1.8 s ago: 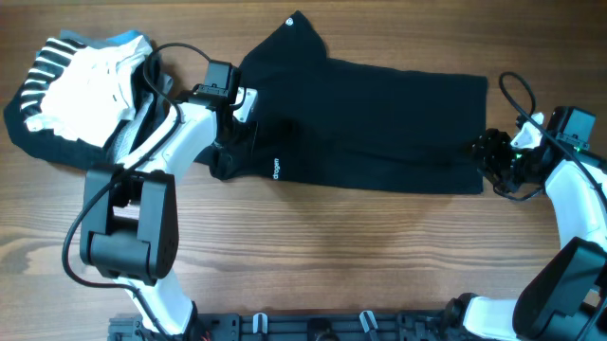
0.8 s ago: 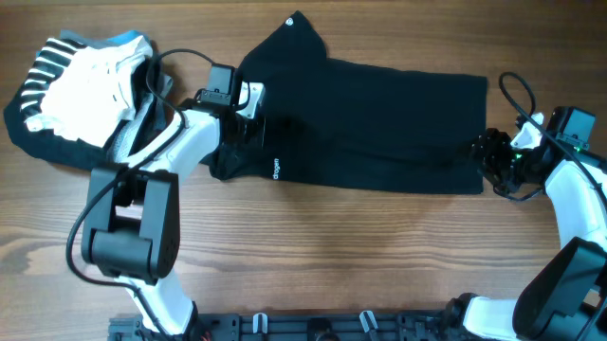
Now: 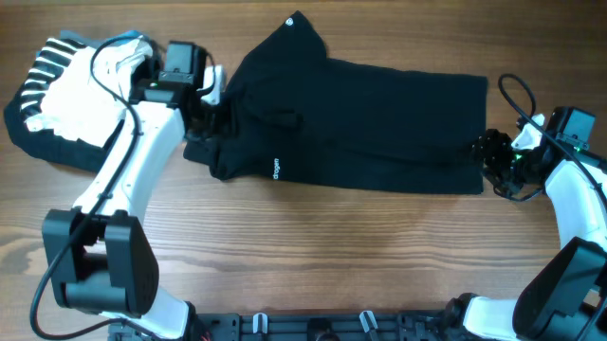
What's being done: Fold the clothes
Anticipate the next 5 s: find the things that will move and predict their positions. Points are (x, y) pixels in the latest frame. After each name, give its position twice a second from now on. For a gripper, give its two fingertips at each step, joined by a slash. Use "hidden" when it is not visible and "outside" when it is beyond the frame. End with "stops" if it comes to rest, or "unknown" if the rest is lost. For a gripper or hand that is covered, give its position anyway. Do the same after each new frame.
black t-shirt: (345, 121) (337, 123) (330, 125) (329, 126) (330, 129) (332, 133) (332, 133) (332, 133) (343, 137) (354, 142) (362, 145)
robot's left gripper: (221, 129)/(238, 127) (202, 169)/(227, 162) (196, 170)/(197, 170) (195, 168)/(195, 168) (195, 168)/(195, 168) (193, 169)/(198, 167) (192, 169)/(198, 167) (192, 170)/(201, 167) (180, 141)/(199, 135) (191, 148)/(218, 142) (215, 184)/(244, 180)
robot's right gripper: (462, 147)/(483, 169) (464, 152)/(486, 174) (467, 166)/(492, 188) (457, 184)/(475, 200) (463, 209)/(471, 217) (465, 177)/(466, 178) (438, 180)/(438, 181) (439, 153)/(445, 158) (449, 193)/(467, 208) (470, 214)/(470, 215) (495, 210)/(510, 232)

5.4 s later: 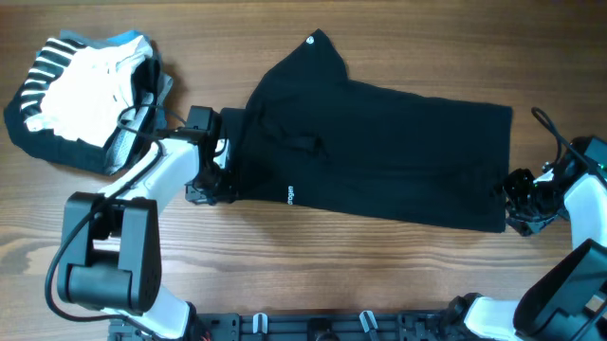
black t-shirt: (363, 146) (347, 156) (336, 162) (336, 162) (336, 162) (336, 162) (336, 162) (336, 162) (336, 165) (336, 169) (337, 172)
robot's left gripper: (227, 198)/(227, 198) (201, 240)/(216, 235) (202, 99)/(230, 95) (248, 60)/(273, 61) (275, 65)/(297, 69) (284, 76)/(284, 76) (273, 45)/(293, 50) (281, 59)/(288, 61) (279, 60)/(280, 60) (260, 136)/(262, 136) (255, 118)/(273, 119)
robot's right gripper: (490, 193)/(507, 217) (486, 179)/(503, 201) (490, 140)/(509, 161) (465, 143)/(487, 164) (464, 148)/(486, 169) (475, 131)/(498, 150) (462, 138)/(484, 158) (457, 142)/(478, 163) (457, 140)/(479, 158) (465, 125)/(488, 140) (464, 126)/(488, 141)

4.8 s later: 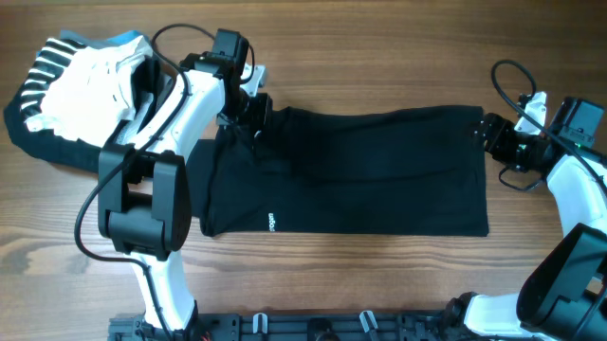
black t-shirt: (337, 172) (337, 172) (337, 173) (337, 173) (337, 174) (337, 174) (337, 175) (336, 178) (331, 185) stops
robot's left gripper: (253, 124)/(272, 125) (257, 137)/(258, 137) (239, 122)/(239, 122) (237, 119)/(239, 119) (234, 120)/(242, 120) (234, 123)/(255, 123) (237, 119)/(259, 119) (240, 128)/(240, 128) (210, 145)/(211, 145) (204, 155)/(204, 155) (204, 153)/(204, 153)
robot's right gripper: (464, 126)/(488, 141) (465, 126)/(489, 142) (481, 117)/(499, 130) (473, 104)/(495, 121) (469, 111)/(471, 113) (486, 113)/(487, 114) (486, 123)/(486, 123) (488, 119)/(488, 119) (492, 162)/(492, 163) (477, 150)/(499, 165) (471, 137)/(491, 148)

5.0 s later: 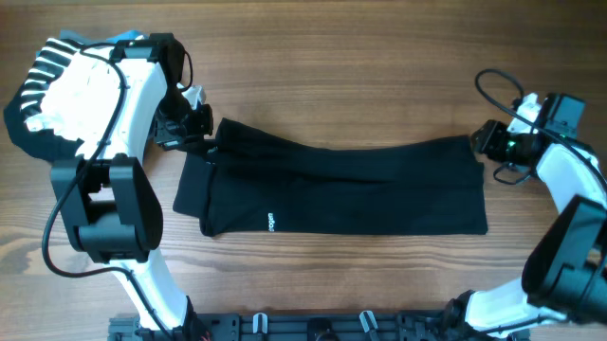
black t-shirt: (329, 187) (328, 186) (328, 185) (328, 185) (329, 183) (330, 180) (330, 178) (330, 178) (331, 176) (332, 175) (333, 172)
robot's right gripper: (471, 137)/(491, 148) (468, 145)/(469, 145) (469, 145)/(492, 156) (460, 130)/(475, 136) (452, 131)/(460, 134) (471, 113)/(472, 113) (471, 109)/(484, 115) (443, 120)/(462, 125) (449, 126)/(450, 126) (462, 108)/(463, 109) (461, 107)/(461, 107)

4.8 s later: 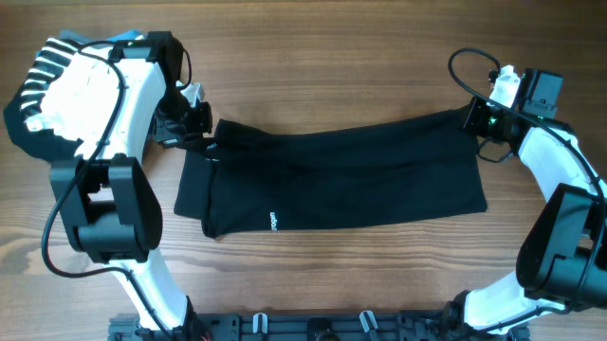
black t-shirt: (332, 175) (334, 166) (335, 159) (333, 161) (331, 162) (344, 173) (353, 181) (353, 180) stops
robot's left gripper: (203, 150)/(203, 150) (200, 129)/(200, 129) (202, 110)/(202, 110) (203, 117)/(203, 117) (194, 110)/(212, 109) (187, 112)/(219, 109) (192, 106)/(223, 102) (206, 104)/(236, 102) (211, 102)/(239, 100) (235, 116)/(256, 117) (231, 128)/(262, 128)
robot's right gripper: (461, 110)/(462, 111) (468, 92)/(470, 92) (476, 68)/(478, 68) (464, 88)/(476, 93) (450, 154)/(451, 155) (474, 217)/(475, 217) (481, 106)/(497, 116) (474, 112)/(490, 121) (484, 94)/(484, 94) (481, 99)/(482, 99) (475, 106)/(476, 106)

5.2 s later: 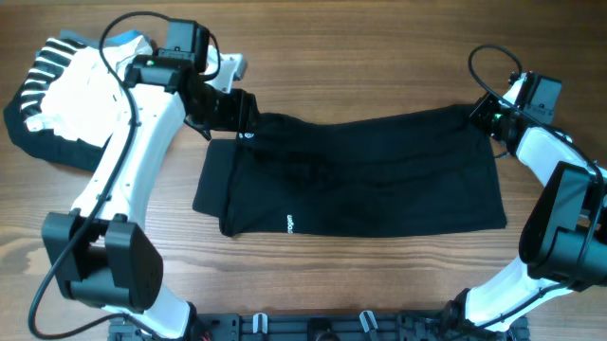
black t-shirt: (355, 175) (355, 175) (355, 175) (354, 174) (354, 171) (353, 168) (350, 178) (348, 188) stops
robot's left gripper: (232, 120)/(258, 122) (251, 120)/(252, 120) (243, 113)/(267, 116) (253, 91)/(253, 91) (253, 70)/(253, 70) (252, 76)/(252, 76) (241, 123)/(241, 123) (237, 168)/(237, 168) (234, 183)/(234, 183) (229, 181)/(235, 182) (232, 169)/(254, 169)
robot's right gripper: (475, 106)/(476, 107) (475, 107)/(476, 107) (475, 106)/(476, 107) (475, 107)/(476, 107) (472, 106)/(473, 107) (489, 97)/(490, 97) (500, 135)/(501, 136) (499, 171)/(500, 171) (510, 178)/(512, 180) (499, 162)/(510, 172) (445, 175)/(465, 192)

